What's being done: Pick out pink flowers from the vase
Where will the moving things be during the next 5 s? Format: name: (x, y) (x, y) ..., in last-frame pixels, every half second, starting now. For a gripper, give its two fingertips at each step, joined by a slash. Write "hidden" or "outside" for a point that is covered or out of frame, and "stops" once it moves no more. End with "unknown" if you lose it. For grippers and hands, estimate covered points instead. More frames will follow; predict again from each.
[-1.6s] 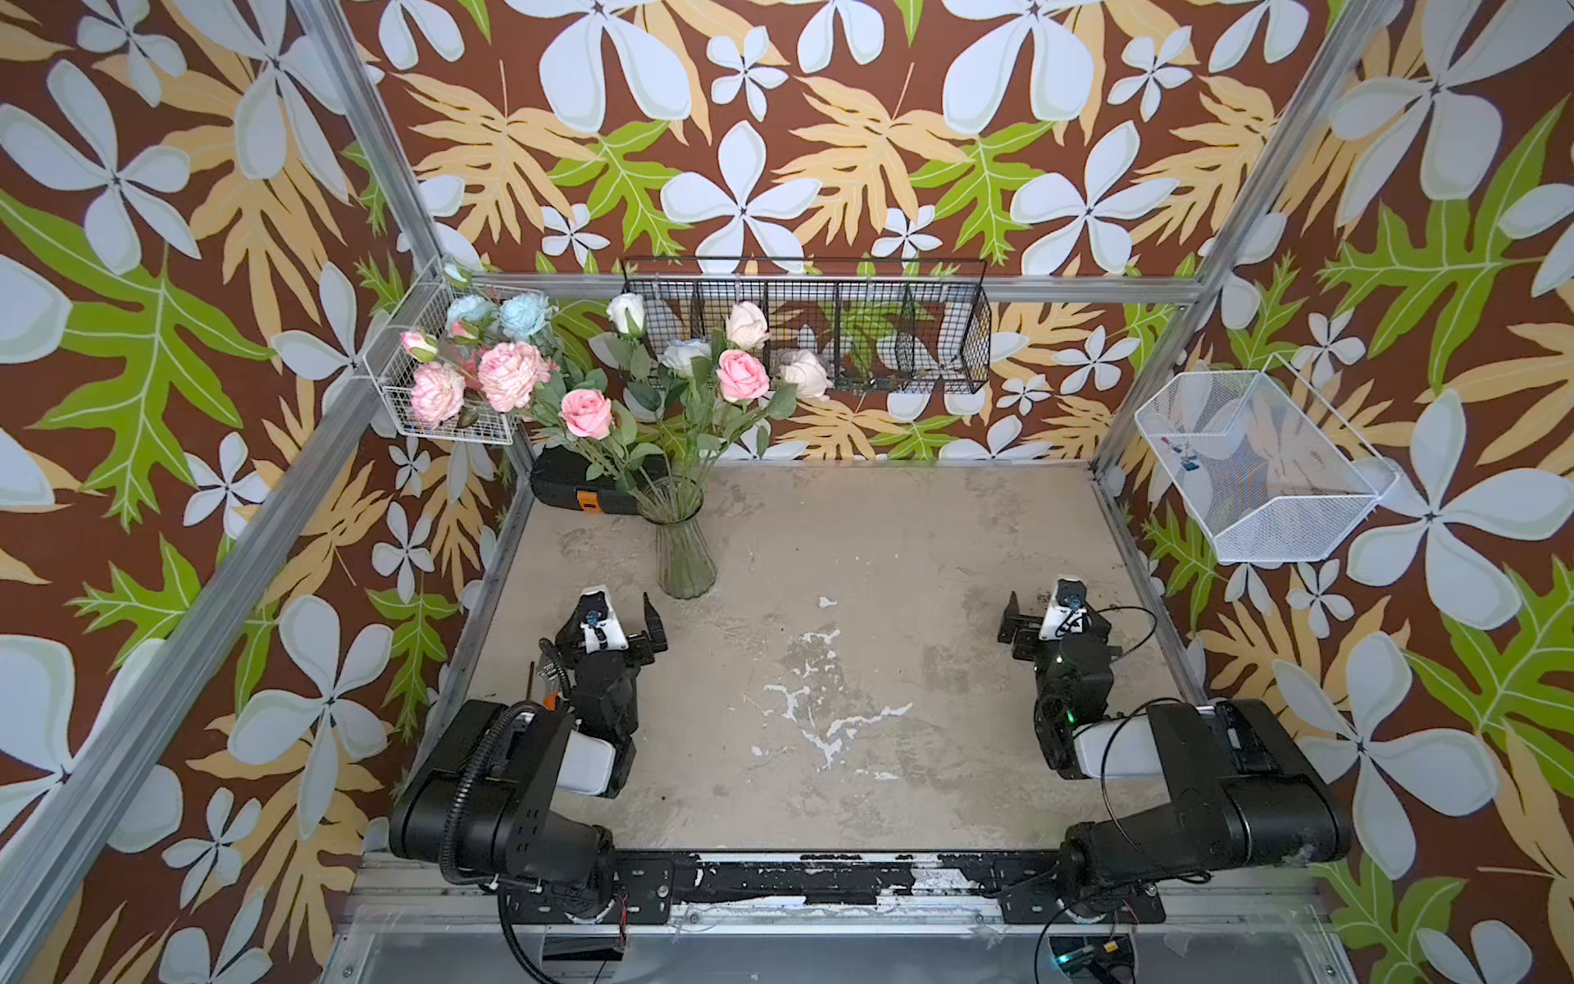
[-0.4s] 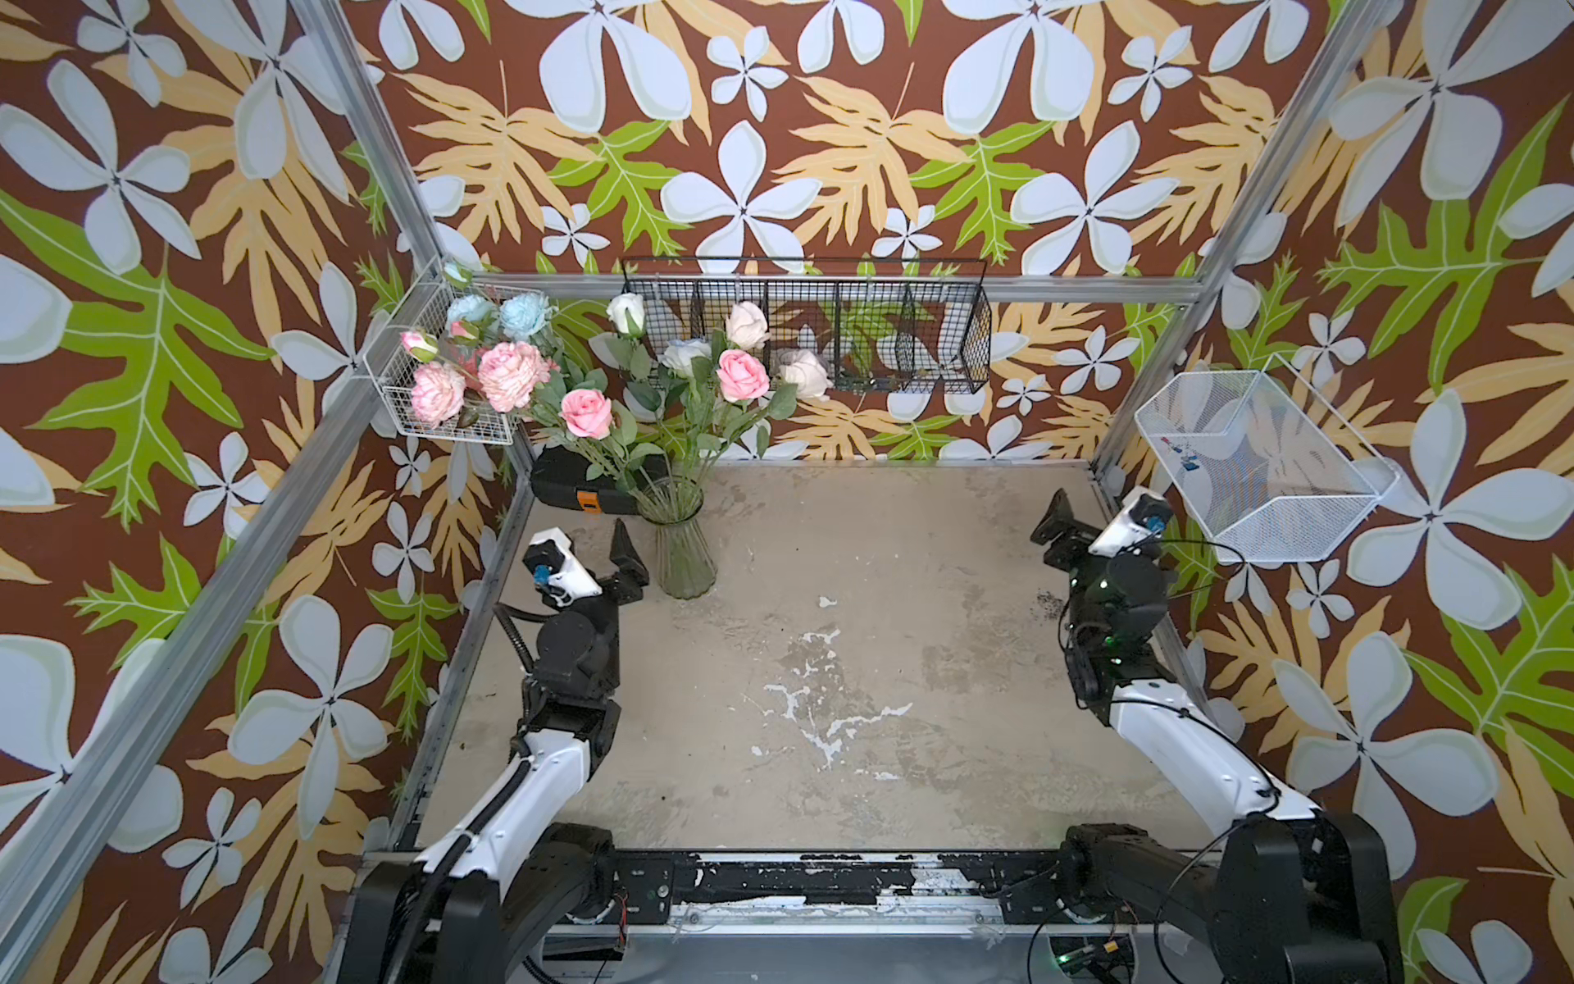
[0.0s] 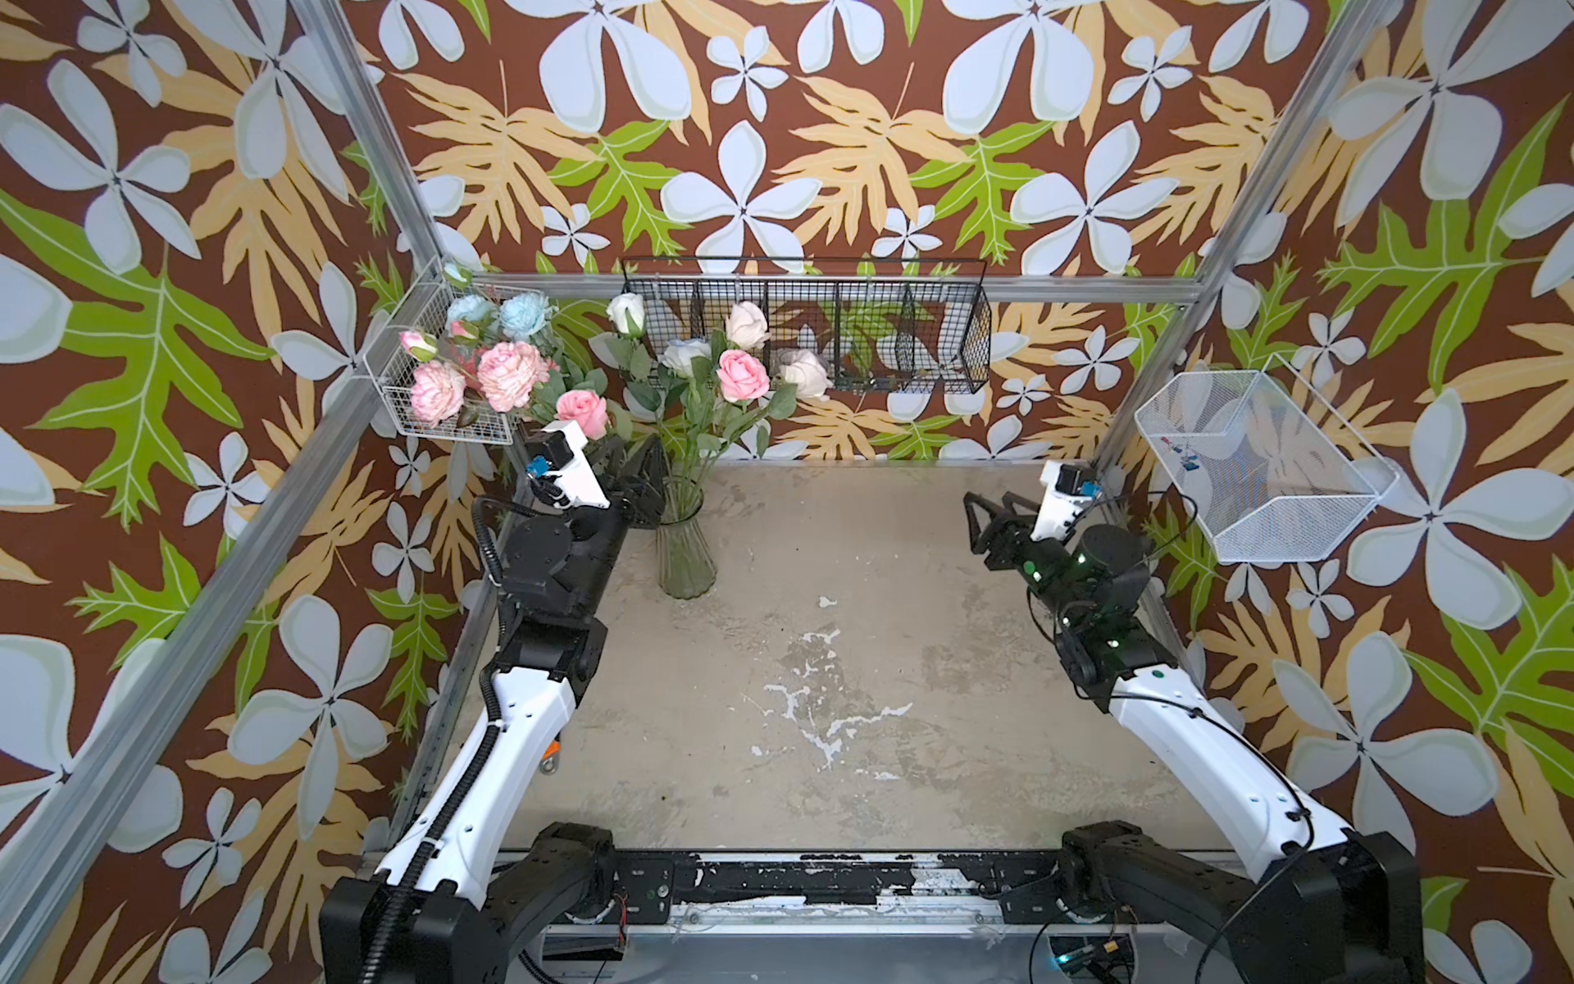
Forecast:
bright pink rose: (716, 438) (716, 438) (716, 438) (711, 432) (705, 419) (699, 388) (691, 347) (736, 359) (819, 426) (839, 444) (858, 440)
robot's left gripper: (621, 438)/(657, 438) (696, 495)/(730, 504) (700, 458)/(733, 467) (709, 446)/(726, 452) (711, 442)/(715, 443) (698, 414)/(702, 415) (696, 349)/(701, 351) (744, 379)/(748, 381) (833, 476)/(835, 479) (836, 485)/(838, 488) (747, 471)/(806, 511)
robot's right gripper: (968, 497)/(1004, 498) (932, 566)/(965, 559) (928, 574)/(961, 566) (927, 573)/(961, 565) (924, 574)/(959, 567) (918, 576)/(952, 569) (912, 537)/(943, 525) (899, 519)/(925, 490) (840, 535)/(858, 495) (817, 517)/(818, 515) (849, 500)/(851, 498)

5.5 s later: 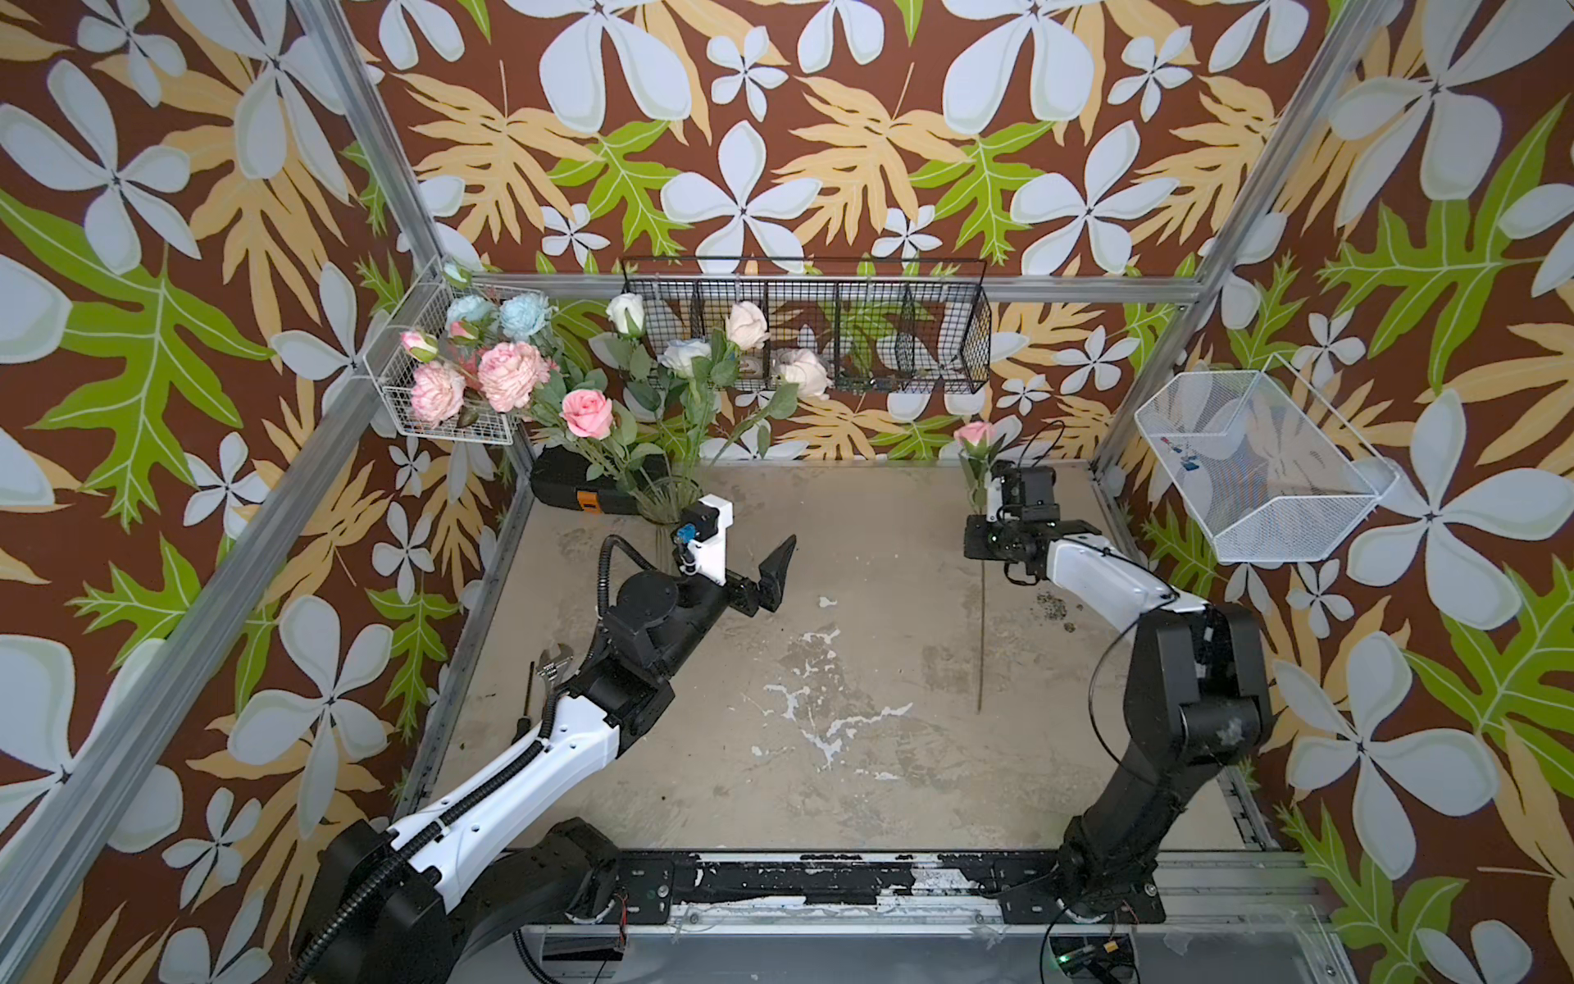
bright pink rose: (979, 524) (1016, 526) (1033, 536) stops
robot's left gripper: (733, 512)/(793, 539) (729, 516)/(790, 545) (729, 513)/(790, 544) (730, 512)/(792, 542) (731, 500)/(792, 527) (715, 456)/(771, 477) (723, 433)/(770, 456) (734, 426)/(763, 443) (743, 431)/(748, 434) (740, 425)/(743, 427) (734, 413)/(738, 416)
robot's right gripper: (977, 535)/(979, 535) (1013, 535)/(1015, 535) (1034, 552)/(1037, 552) (1030, 553)/(1038, 552) (1024, 526)/(1047, 524) (995, 492)/(1020, 493) (922, 535)/(940, 530) (924, 526)/(941, 518) (918, 526)/(935, 517) (908, 527)/(924, 517) (902, 526)/(918, 516)

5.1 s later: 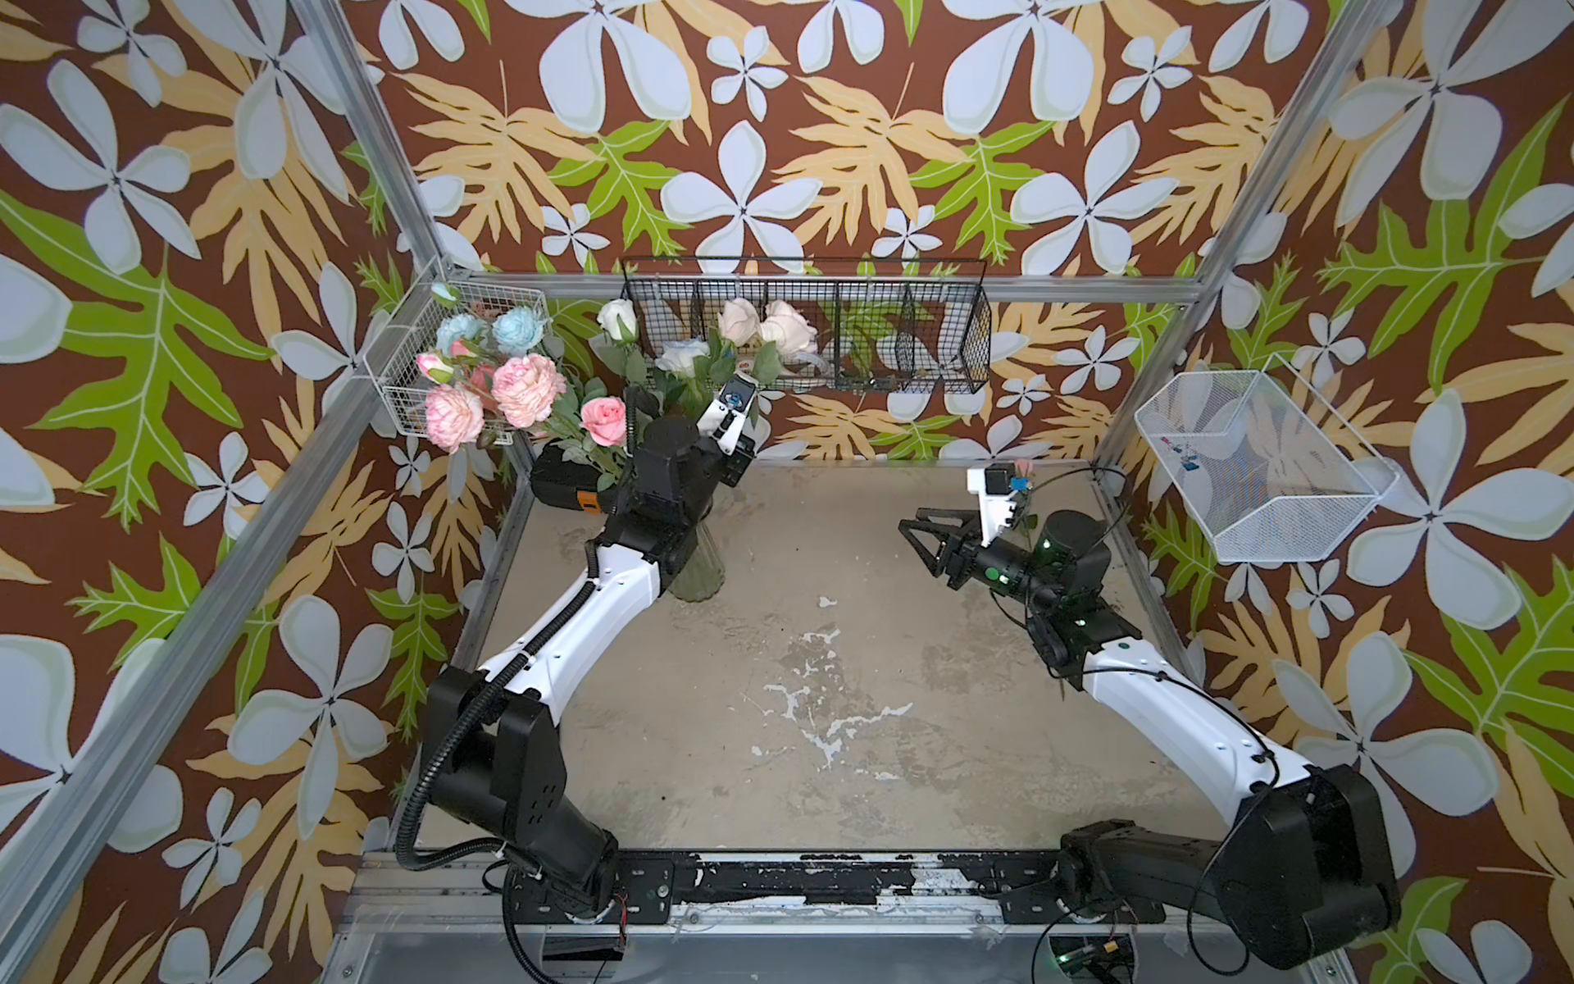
large pale pink rose: (743, 401) (752, 363) (761, 325) (790, 376) (831, 487) (836, 494) (838, 491) (874, 463) (941, 444) (970, 476) (999, 509)
robot's left gripper: (732, 405)/(736, 407) (725, 370)/(729, 372) (738, 334)/(743, 337) (790, 402)/(794, 405) (829, 495)/(830, 499) (834, 504)/(836, 507) (834, 505)/(836, 508) (796, 478)/(832, 530) (740, 518)/(790, 555) stops
robot's right gripper: (902, 524)/(917, 514) (898, 520)/(914, 510) (905, 507)/(922, 497) (943, 503)/(966, 494) (882, 572)/(898, 542) (816, 596)/(827, 561) (805, 565)/(807, 560) (823, 539)/(825, 537) (973, 509)/(975, 509) (1011, 536)/(1014, 536) (1008, 553)/(1011, 553)

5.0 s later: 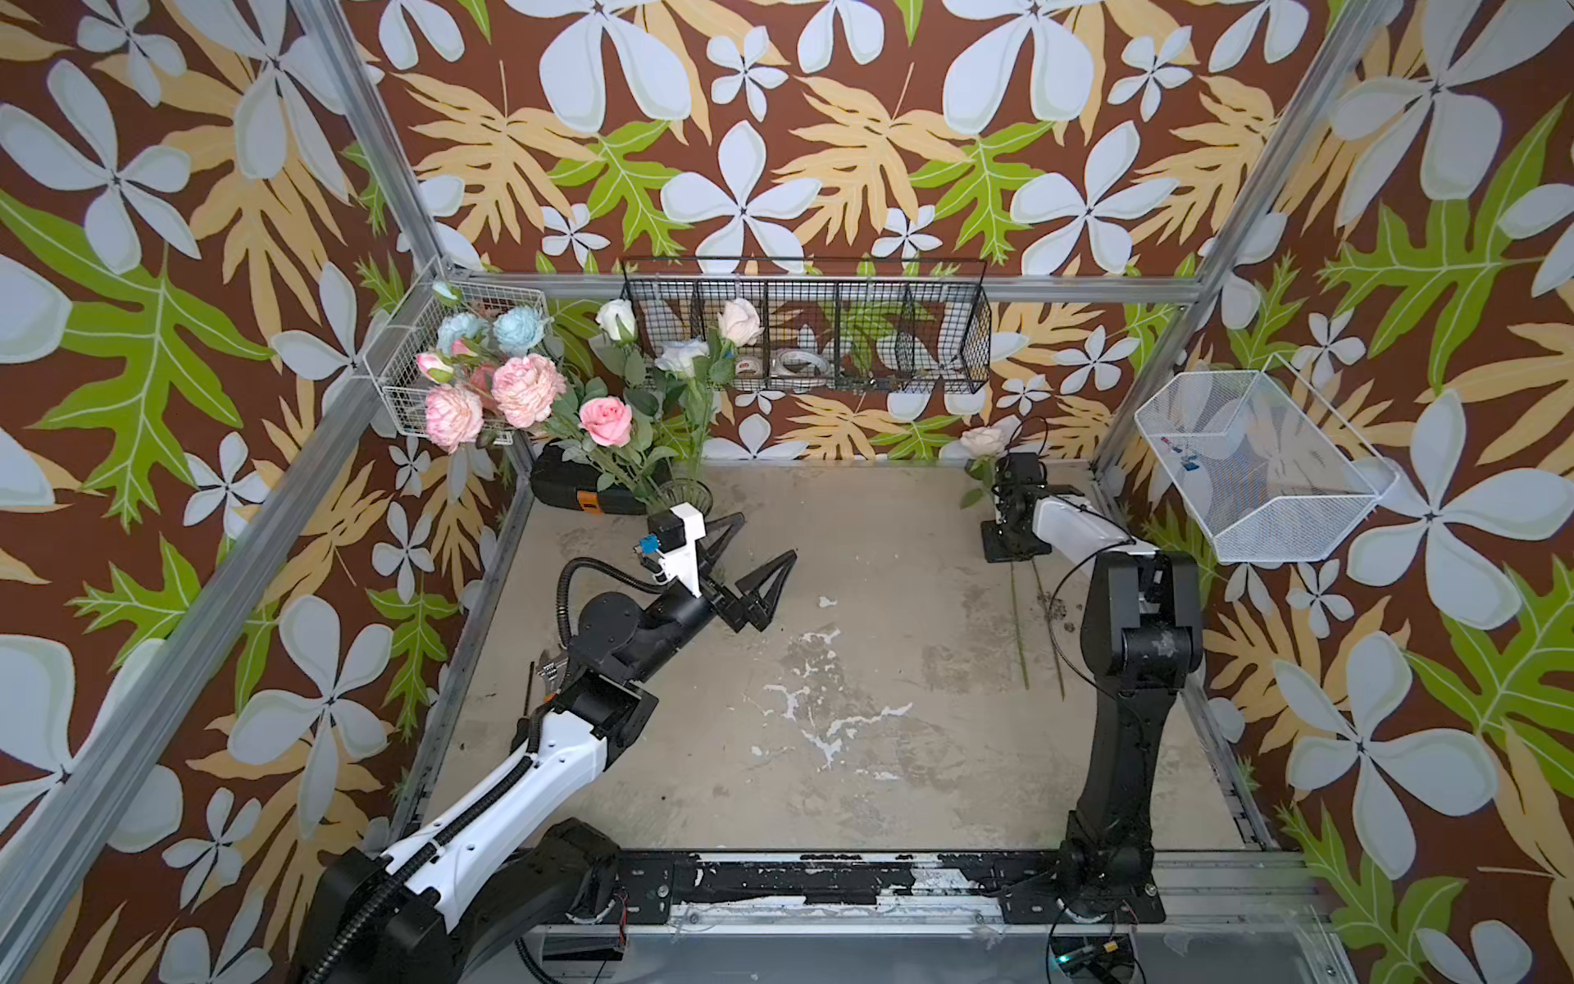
robot's left gripper: (743, 517)/(792, 553) (740, 523)/(789, 558) (741, 520)/(791, 556) (741, 520)/(791, 555) (727, 506)/(778, 530) (714, 413)/(757, 421) (726, 400)/(764, 406) (727, 407)/(757, 412) (730, 475)/(756, 480) (706, 570)/(735, 575) (696, 586)/(726, 589)
robot's right gripper: (1008, 553)/(1011, 553) (1014, 560)/(1016, 559) (1018, 559)/(1024, 558) (1017, 558)/(1027, 556) (1021, 507)/(1055, 507) (951, 525)/(980, 527) (946, 516)/(975, 515) (948, 515)/(977, 513) (924, 502)/(952, 498) (786, 444)/(802, 436) (719, 426)/(733, 417)

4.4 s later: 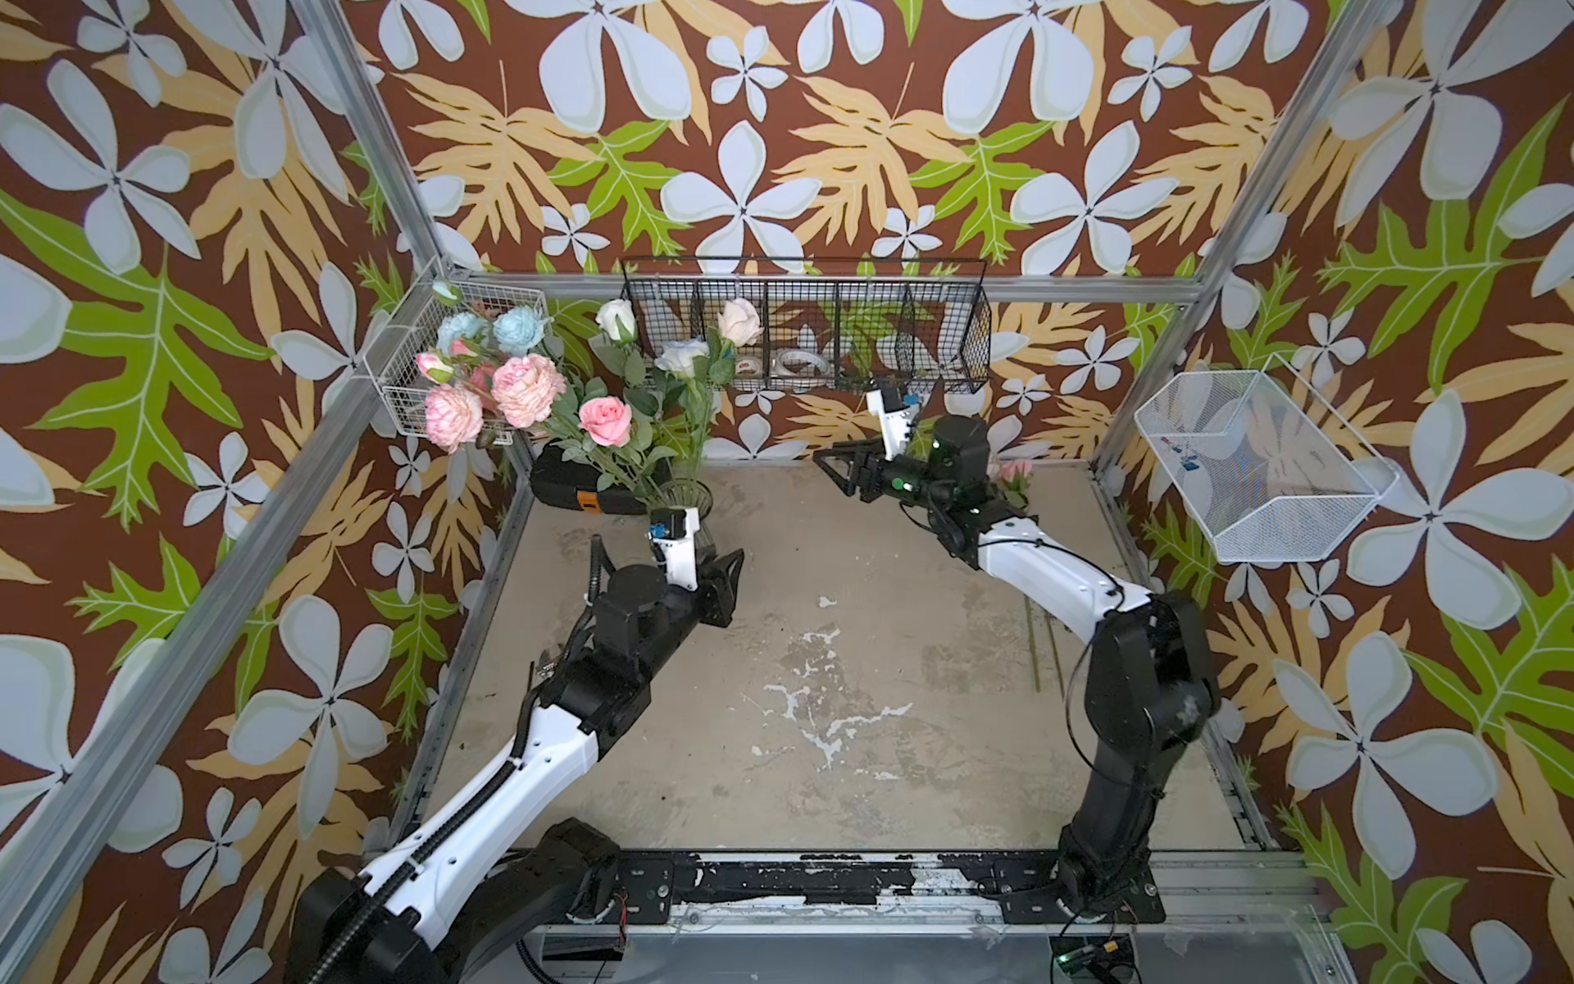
small pale pink rose: (708, 401) (708, 401) (708, 401) (704, 398) (701, 392) (720, 392) (738, 400) (745, 401) (747, 397) (750, 394) (767, 369)
robot's left gripper: (716, 551)/(743, 555) (697, 587)/(727, 590) stops
robot's right gripper: (814, 455)/(832, 448) (726, 423)/(739, 413) (686, 447)/(703, 432) (682, 450)/(689, 443) (687, 438)/(689, 436) (692, 443)/(698, 437) (695, 445)/(702, 438) (706, 441)/(713, 434) (711, 438)/(718, 432) (714, 423)/(718, 420) (719, 394)/(721, 393)

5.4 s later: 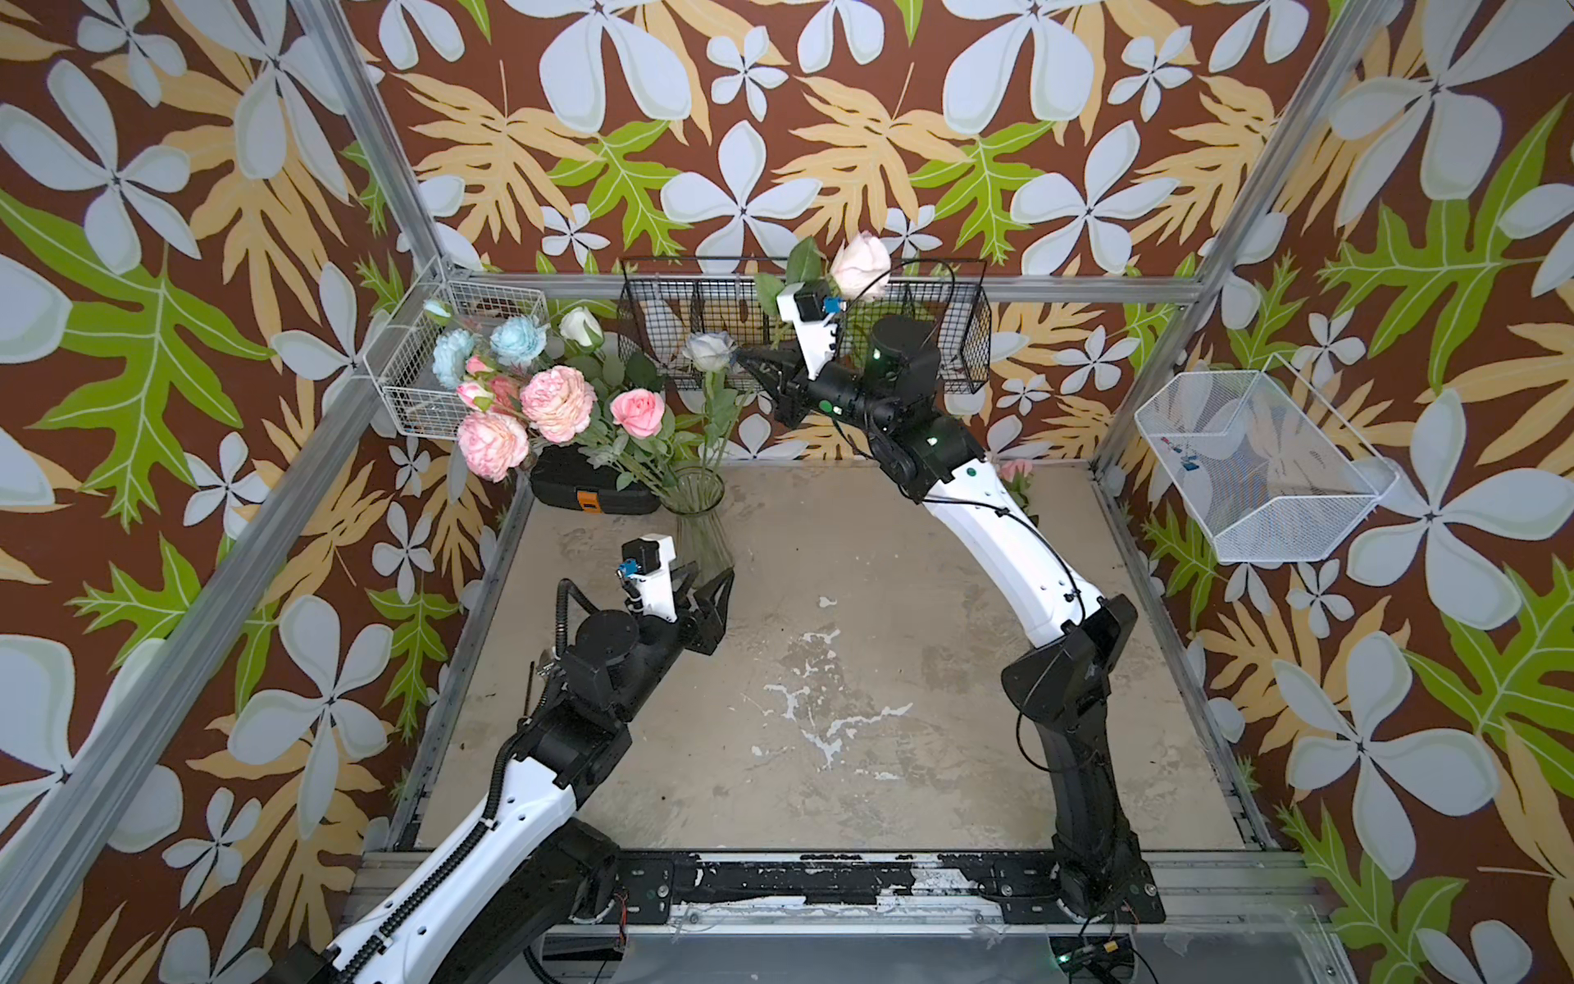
small pale pink rose: (794, 332) (900, 268) (923, 430) (921, 499) (896, 514) (871, 529) (883, 590) (885, 625) (884, 622) (905, 596) (979, 526)
robot's left gripper: (698, 566)/(732, 572) (714, 564)/(746, 579) (777, 585)/(809, 628) (860, 618)/(879, 680) (886, 639)/(887, 643) (884, 632)/(885, 635) (868, 631)/(870, 635) (812, 652)/(816, 657) (807, 649)/(824, 672) stops
robot's right gripper: (737, 357)/(738, 355) (806, 302)/(808, 300) (869, 476)/(871, 475) (861, 552)/(862, 550) (850, 545)/(852, 544) (868, 532)/(871, 529) (896, 525)/(899, 524) (926, 607)/(950, 610) (895, 604)/(922, 611) (907, 572)/(909, 573) (986, 513)/(988, 513)

